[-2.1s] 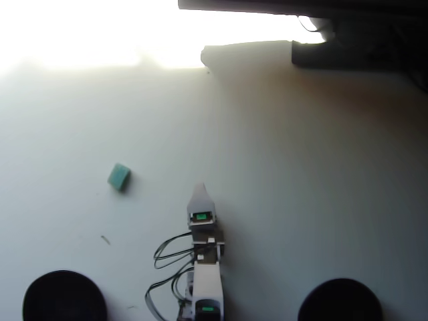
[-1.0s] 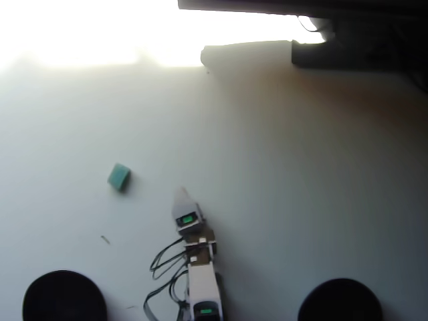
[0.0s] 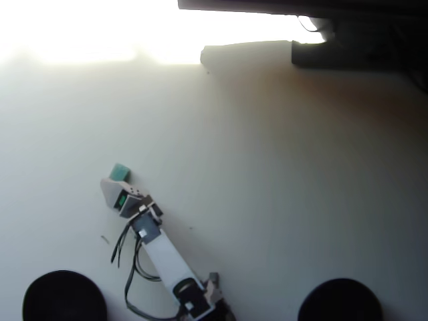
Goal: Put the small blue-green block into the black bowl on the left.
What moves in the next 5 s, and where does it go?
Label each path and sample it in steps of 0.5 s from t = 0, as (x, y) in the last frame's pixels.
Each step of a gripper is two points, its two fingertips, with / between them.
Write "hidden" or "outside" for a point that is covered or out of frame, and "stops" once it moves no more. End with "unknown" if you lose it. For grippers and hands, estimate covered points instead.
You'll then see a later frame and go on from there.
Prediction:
small blue-green block: (119, 177) (119, 177) (121, 173) (130, 170) (112, 181) (71, 230) (54, 288) (67, 315) stops
gripper: (116, 182)/(135, 196) (107, 177)/(126, 190) (114, 175)/(133, 188) (130, 181)/(136, 185) (117, 187)/(123, 191) (65, 229)/(72, 230) (64, 301)/(71, 299) outside/(95, 320) (47, 285)/(70, 280) (122, 207)/(137, 220) (186, 195)/(189, 209)

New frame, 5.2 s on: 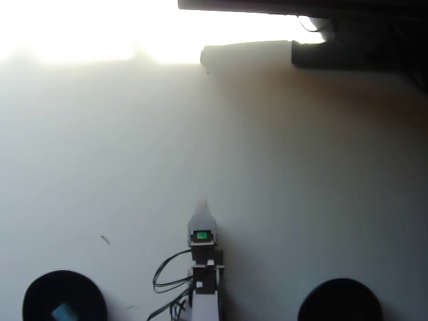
gripper: (201, 195)/(201, 210) (210, 188)/(209, 204) (211, 181)/(209, 201) stops

